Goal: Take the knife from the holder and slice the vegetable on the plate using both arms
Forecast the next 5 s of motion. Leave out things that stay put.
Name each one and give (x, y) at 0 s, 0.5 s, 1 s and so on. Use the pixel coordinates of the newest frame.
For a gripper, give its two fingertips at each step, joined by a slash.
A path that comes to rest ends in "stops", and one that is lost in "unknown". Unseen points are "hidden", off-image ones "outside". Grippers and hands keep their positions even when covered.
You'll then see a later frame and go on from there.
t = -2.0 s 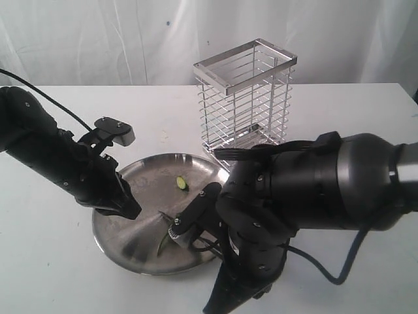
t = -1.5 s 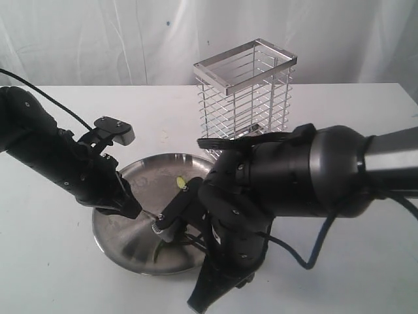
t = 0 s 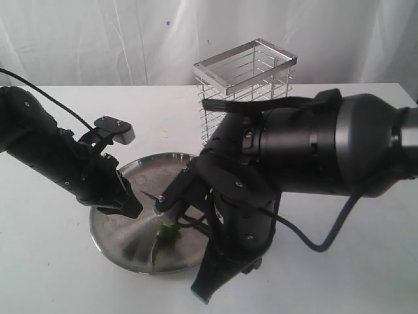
knife: (184, 217) (192, 226) (196, 237) (200, 242) (201, 244) (202, 245) (205, 244) (212, 247) (215, 250) (209, 247) (191, 232)
robot's left gripper: (132, 207)/(145, 212) (132, 207)/(145, 212) (132, 207)/(145, 212) (133, 207)/(145, 212) (139, 205)/(152, 208) (149, 205)/(161, 210) stops
robot's right gripper: (236, 266)/(245, 253) (245, 285)/(253, 273) (245, 296)/(254, 283) (249, 300)/(258, 287) (255, 305)/(263, 293) (256, 295)/(264, 281) (268, 293)/(274, 279) (291, 302)/(297, 287) (293, 299)/(298, 283) (277, 295)/(282, 280) (257, 266)/(261, 252)

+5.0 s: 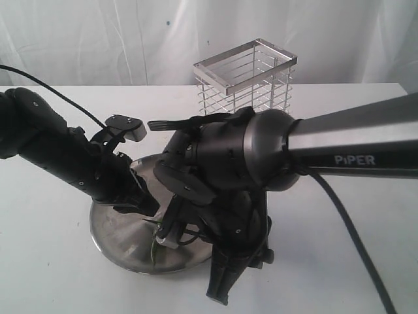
knife: (191, 232) (183, 231) (183, 231) (184, 232) (184, 232) (186, 229) (191, 227) (198, 226) (197, 226) (190, 230) (190, 234)
green cucumber: (161, 239) (159, 240) (159, 240) (159, 240) (159, 240) (162, 238) (164, 235) (167, 233) (168, 234) (164, 238) (163, 241)
robot's left gripper: (149, 206)/(162, 210) (150, 206)/(162, 211) (157, 213)/(159, 214) (179, 213)/(181, 214) (176, 222)/(177, 223) (140, 207)/(153, 209) (150, 235)/(169, 244) (155, 241)/(175, 249) (151, 228)/(169, 237) (134, 195)/(156, 210) (132, 206)/(154, 221)
robot's right gripper: (257, 266)/(261, 252) (246, 265)/(250, 251) (246, 265)/(250, 251) (246, 265)/(251, 252) (247, 265)/(252, 252) (249, 262)/(253, 248) (251, 259)/(255, 246) (256, 260)/(260, 247) (256, 259)/(260, 246) (247, 271)/(252, 258) (247, 268)/(252, 255)

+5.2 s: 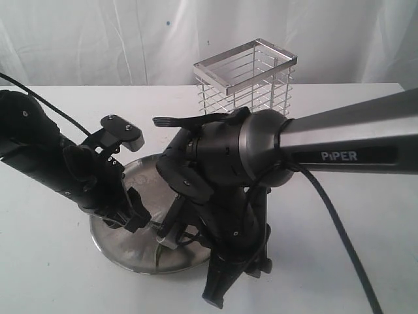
knife: (192, 235) (204, 242) (216, 249) (212, 241) (210, 235) (211, 232) (212, 227) (217, 225) (232, 220) (248, 215) (248, 216)
green cucumber: (164, 241) (172, 242) (180, 242) (179, 241) (179, 240) (183, 239) (187, 236) (191, 234) (195, 229) (200, 224) (200, 226)
robot's left gripper: (132, 206)/(154, 221) (132, 206)/(154, 221) (132, 205)/(154, 219) (132, 204)/(154, 219) (132, 203)/(154, 217) (132, 201)/(154, 216) (132, 201)/(154, 215) stops
robot's right gripper: (255, 276)/(260, 263) (276, 284)/(280, 270) (295, 295)/(299, 281) (291, 276)/(293, 261) (292, 260)/(293, 245) (295, 245)/(294, 231) (300, 221)/(298, 207) (297, 218)/(294, 205) (328, 222)/(326, 208) (330, 224)/(327, 210) (329, 215)/(325, 202)

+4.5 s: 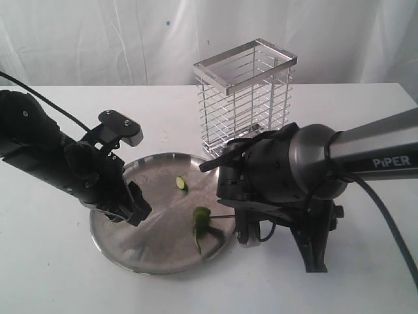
knife: (248, 215) (248, 216) (248, 217) (248, 217) (248, 217) (248, 217) (248, 217) (244, 218) (235, 193) (201, 186) (177, 194)
green cucumber: (200, 224) (200, 226) (200, 227) (203, 226) (203, 226) (203, 227) (203, 227) (179, 215) (147, 207) (142, 211) (141, 212)
cucumber slice: (182, 183) (182, 184) (183, 185) (184, 185) (184, 185) (184, 185) hidden hidden hidden (129, 173) hidden
round metal plate: (163, 213) (164, 214) (164, 215) (164, 215) (164, 215) (164, 215) (164, 215) (142, 209) (115, 203) (110, 203) (110, 203)
robot's left gripper: (132, 199)/(154, 213) (132, 198)/(155, 212) (160, 214)/(184, 230) (186, 223)/(210, 238) (189, 225)/(213, 240) (191, 227)/(217, 240) (194, 226)/(212, 235) (164, 216)/(180, 220) (136, 207)/(153, 212) (104, 162)/(130, 172) (89, 156)/(116, 164)
robot's right gripper: (330, 224)/(327, 210) (329, 215)/(325, 202) (327, 212)/(323, 199) (326, 212)/(322, 199) (327, 212)/(323, 199) (327, 212)/(323, 199) (327, 212)/(323, 199) (325, 210)/(321, 197) (314, 188)/(313, 175) (288, 226)/(292, 213) (233, 219)/(234, 206)

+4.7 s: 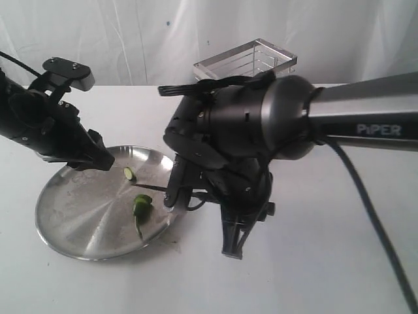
knife: (181, 192) (174, 195) (167, 198) (160, 201) (165, 199) (173, 195) (180, 196) (193, 202) (206, 207) (201, 213) (184, 221)
green cucumber: (142, 212) (141, 212) (140, 212) (140, 211) (145, 208) (153, 203) (159, 205) (168, 212) (174, 218) (170, 225) (161, 233)
cucumber slice: (129, 173) hidden hidden hidden hidden hidden (131, 173) (135, 175) (141, 176) hidden hidden
round metal plate: (110, 203) (110, 203) (110, 203) (110, 203) (111, 203) (112, 202) (112, 202) (114, 204) (118, 206) stops
robot's left gripper: (89, 154)/(116, 162) (91, 157)/(118, 165) (102, 175)/(128, 182) (108, 186)/(134, 191) (114, 192)/(139, 197) (123, 189)/(147, 195) (125, 191)/(149, 197) (123, 192)/(147, 199) stops
robot's right gripper: (257, 220)/(259, 207) (230, 213)/(230, 200) (230, 213)/(230, 201) (233, 210)/(233, 198) (237, 206)/(237, 194) (243, 206)/(243, 194) (249, 206)/(248, 194) (268, 211)/(267, 199) (288, 205)/(286, 193) (297, 198)/(293, 186) (271, 201)/(266, 189)

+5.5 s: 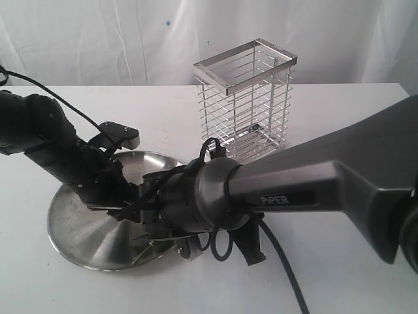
knife: (176, 230) (163, 242) (154, 252) (155, 252) (155, 253) (156, 253) (152, 251) (160, 242) (175, 229) (182, 223) (183, 222)
green cucumber: (155, 242) (148, 250) (142, 258) (142, 258) (143, 259) (143, 259) (142, 260) (150, 254) (164, 244) (169, 240) (166, 239)
round metal plate: (122, 210) (121, 214) (121, 218) (121, 218) (121, 218) (121, 218) (121, 219) (121, 220) (121, 220) (120, 220) (117, 220)
robot's left gripper: (122, 206)/(147, 215) (121, 199)/(146, 208) (116, 222)/(142, 232) (110, 233)/(136, 244) (120, 230)/(146, 243) (121, 237)/(146, 250) (123, 225)/(148, 240) (122, 204)/(146, 220) (148, 215)/(172, 242) (153, 219)/(181, 237) (151, 227)/(181, 239)
robot's right gripper: (261, 208)/(256, 196) (250, 212)/(245, 200) (244, 219)/(239, 207) (244, 219)/(239, 207) (244, 219)/(239, 207) (246, 221)/(241, 209) (244, 221)/(240, 209) (262, 208)/(258, 197) (264, 211)/(260, 199) (264, 207)/(260, 196) (265, 206)/(261, 194)

